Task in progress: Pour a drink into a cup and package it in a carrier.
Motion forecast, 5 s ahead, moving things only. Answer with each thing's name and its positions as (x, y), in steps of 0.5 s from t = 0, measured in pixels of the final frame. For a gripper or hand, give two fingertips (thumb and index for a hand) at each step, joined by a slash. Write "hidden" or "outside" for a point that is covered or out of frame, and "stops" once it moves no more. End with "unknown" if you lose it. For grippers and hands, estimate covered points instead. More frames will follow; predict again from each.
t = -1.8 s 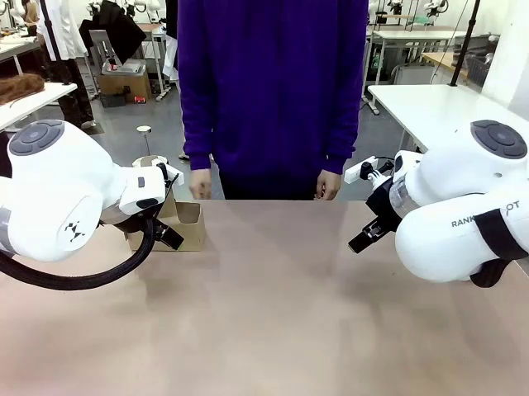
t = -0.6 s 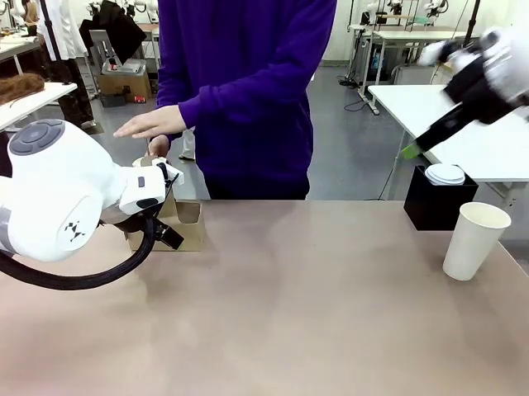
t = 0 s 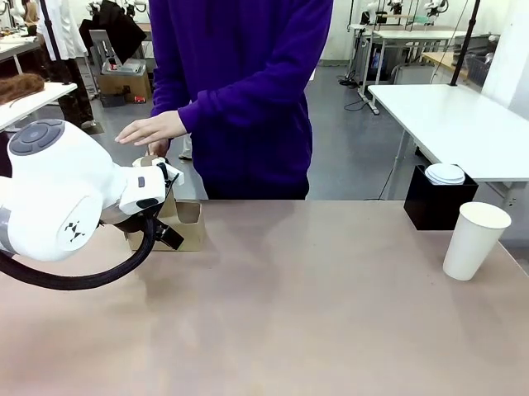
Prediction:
white paper cup: (474, 241) (474, 241) (474, 241) (474, 241) (474, 241) (473, 241) (470, 239) (465, 237) (461, 236) (458, 232) (433, 213)
glass French press: (155, 190) (155, 190) (155, 190) (155, 190) (155, 190) (155, 190) (157, 187) (168, 166) (186, 129) (203, 116) (229, 111)
hand on the left: (150, 154)/(154, 163) (150, 155)/(154, 163) (150, 156)/(154, 164) (150, 156)/(154, 164) (150, 156)/(154, 164) (150, 156)/(154, 164) (153, 154)/(157, 163) (165, 139)/(169, 150) (180, 99)/(178, 110) (196, 87)/(192, 98) (217, 80)/(213, 92)
hand on the right: (136, 143)/(116, 140) (137, 148)/(117, 146) (139, 153)/(118, 152) (141, 160)/(121, 161) (144, 163)/(123, 166) (146, 164)/(125, 167) (147, 160)/(128, 163) (154, 135)/(138, 139) (180, 95)/(163, 95) (202, 80)/(185, 77) (232, 71)/(218, 65)
robot's right gripper: outside outside outside outside (512, 219)/(517, 239) (497, 225)/(502, 243) (480, 226)/(482, 244) (464, 225)/(467, 243) (453, 225)/(456, 242) (452, 226)/(455, 240) (429, 198)/(429, 211)

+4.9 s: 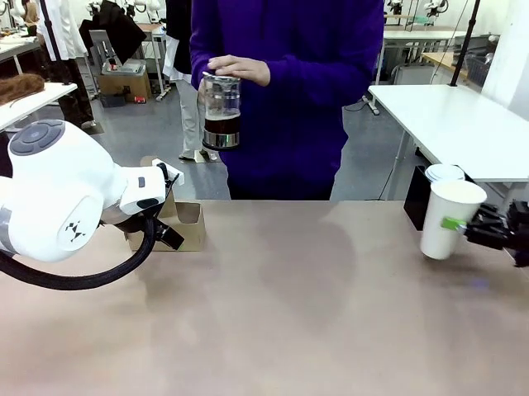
white paper cup: (449, 219) (369, 191) (348, 191) (336, 191) stops
glass French press: (222, 111) (259, 114) (280, 121) (298, 130) (304, 137) (306, 139) (308, 138) (309, 137) (312, 136) (309, 138) (299, 143)
hand on the left: (209, 80)/(206, 92) (247, 78)/(242, 92) (267, 86)/(264, 101) (286, 97)/(284, 111) (305, 107)/(299, 119) (317, 109)/(308, 120) (322, 105)/(315, 118) (327, 102)/(322, 116) (332, 102)/(327, 117) (325, 108)/(316, 116) (295, 115)/(291, 126)
hand on the right: (223, 71)/(208, 65) (269, 72)/(255, 64) (282, 73)/(284, 78) (297, 80)/(310, 91) (310, 95)/(328, 107) (318, 101)/(337, 117) (322, 101)/(342, 120) (326, 101)/(346, 124) (329, 101)/(350, 125) (321, 99)/(344, 120) (298, 94)/(314, 112)
robot's right gripper: (441, 207)/(442, 221) (369, 181)/(363, 189) (335, 178)/(326, 185) stops

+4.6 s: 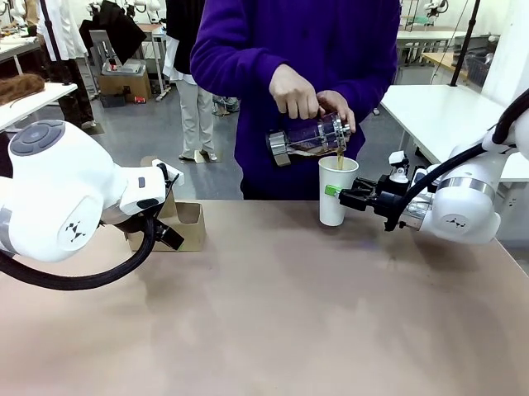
glass French press: (308, 139) (297, 144) (255, 159) (193, 179) (168, 188) stops
white plastic lid: hidden hidden hidden hidden hidden hidden hidden hidden (355, 146) (340, 162) (338, 163)
hand on the left: (322, 110)/(313, 116) (289, 116)/(285, 129) (244, 130)/(243, 144) (192, 149)/(192, 160) (166, 155)/(170, 166) (201, 189)/(198, 197) (231, 197)/(225, 205) (261, 184)/(260, 191) (300, 179)/(302, 210) (320, 173)/(322, 221) (321, 173)/(325, 219)
hand on the right: (318, 99)/(343, 119) (293, 93)/(306, 110) (250, 110)/(250, 121) (194, 142)/(181, 145) (198, 149)/(188, 151) (299, 163)/(302, 170) (400, 149)/(421, 153) (430, 160)/(449, 165) (378, 145)/(384, 155) (336, 148)/(333, 165) (329, 150)/(326, 168)

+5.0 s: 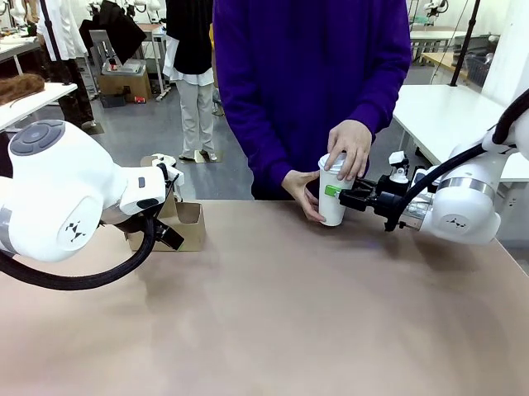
white paper cup: (336, 191) (335, 191) (335, 192) (335, 192) (335, 192) (344, 177) (366, 138) (380, 115) (383, 114) stops
glass French press: (168, 188) (168, 188) (168, 188) (168, 188) (168, 188) (172, 185) (182, 178) (223, 162) (309, 132) (395, 101) (439, 89)
white plastic lid: (338, 163) (338, 164) (338, 166) (338, 165) (338, 165) (348, 146) (372, 100) (388, 71) (391, 71) (394, 70) (395, 69)
hand on the left: (321, 173)/(325, 219) (321, 174)/(326, 218) (322, 174)/(328, 217) (279, 180)/(277, 213) (212, 191)/(204, 195) (193, 177)/(184, 180) (189, 154)/(188, 161) (186, 140)/(191, 149) outside outside outside
hand on the right: (329, 150)/(326, 168) (324, 155)/(324, 172) (318, 160)/(323, 177) (331, 154)/(341, 164) (342, 171)/(346, 178) (340, 173)/(343, 180) (340, 181)/(340, 187) (340, 186)/(338, 191) outside outside outside
robot's right gripper: (334, 182)/(326, 189) (334, 182)/(326, 189) (334, 182)/(325, 189) (334, 183)/(325, 190) (334, 183)/(325, 190) (335, 182)/(327, 189) (360, 130)/(353, 137) (379, 97)/(374, 102) (379, 102)/(375, 107) stops

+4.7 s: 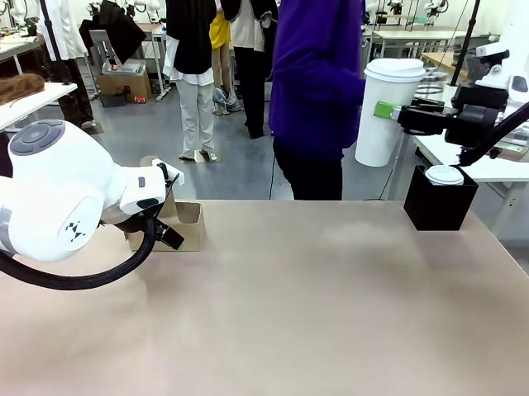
glass French press: (430, 89) (445, 89) (460, 89) (474, 88) (468, 78) (467, 88) (465, 96) stops
brown cardboard cup carrier: (164, 218) (164, 218) (164, 218) (164, 218) (164, 218) (164, 218) (163, 218) (163, 217) (163, 216) (179, 205) (216, 212)
white lidded cup: hidden hidden hidden (141, 208) (141, 208) (141, 208) (140, 208) (139, 208) (139, 207) (153, 196) (187, 202)
hand on the left: outside outside outside outside outside outside outside outside (342, 117)/(336, 120) (306, 119)/(302, 123) (278, 121)/(274, 126)
hand on the right: outside outside outside (467, 78)/(469, 87) (460, 68)/(461, 79) (459, 78)/(458, 88) (459, 84)/(454, 96) (459, 84)/(454, 96) outside outside (340, 119)/(342, 125)
robot's left gripper: (180, 247)/(152, 229) (172, 227)/(141, 213) (168, 171)/(126, 164) (175, 152)/(133, 151) (177, 165)/(136, 164) (171, 169)/(143, 169) (163, 172)/(146, 172) (156, 173)/(155, 173) (157, 173)/(156, 173) (163, 152)/(162, 152) (219, 148)/(218, 148)

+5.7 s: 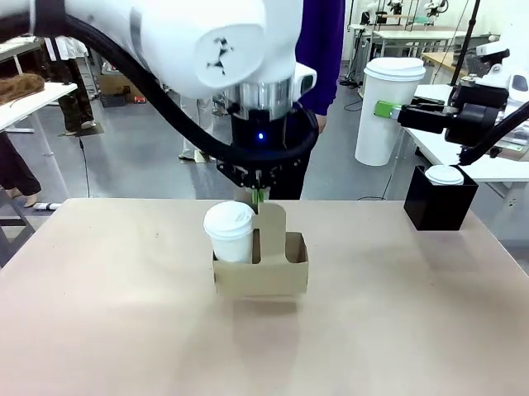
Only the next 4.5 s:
white paper cup: (386, 114) (386, 114) (386, 114) (386, 114) (375, 124) (351, 155) (337, 180) (334, 186) (308, 201) (294, 218)
white plastic lid: (395, 69) (395, 69) (395, 69) (395, 70) (383, 81) (356, 115) (341, 143) (339, 149) (315, 164) (300, 182)
brown cardboard cup carrier: (260, 257) (263, 265) (265, 274) stops
white lidded cup: (232, 243) (235, 251) (238, 260) stops
hand on the left: outside outside (233, 143)/(229, 146) (223, 152)/(219, 157) (227, 160)/(223, 166) (241, 172)/(236, 177) (243, 182)/(238, 188) (238, 198)/(232, 205) (231, 202)/(225, 209) (237, 201)/(232, 209)
hand on the right: (317, 129)/(317, 134) (317, 134)/(319, 140) (317, 140)/(320, 146) (309, 147)/(311, 153) (314, 162)/(314, 168) (336, 171)/(335, 177) (346, 170)/(348, 178) (341, 177)/(343, 186) (336, 187)/(338, 196) (345, 191)/(348, 199)
robot's left gripper: (261, 199)/(260, 199) (268, 220)/(267, 220) (271, 223)/(270, 223) (288, 222)/(254, 221) (286, 201)/(251, 199) (246, 156)/(205, 148) (180, 159)/(162, 143) (182, 153)/(163, 137) (149, 171)/(138, 153) (120, 192)/(121, 164)
robot's right gripper: (380, 101)/(375, 106) (380, 101)/(375, 106) (380, 101)/(375, 106) (380, 101)/(375, 106) (372, 110)/(369, 114) (341, 143)/(344, 151) (322, 172)/(332, 187) (321, 173)/(332, 188) (291, 188)/(308, 205) (279, 203)/(295, 219)

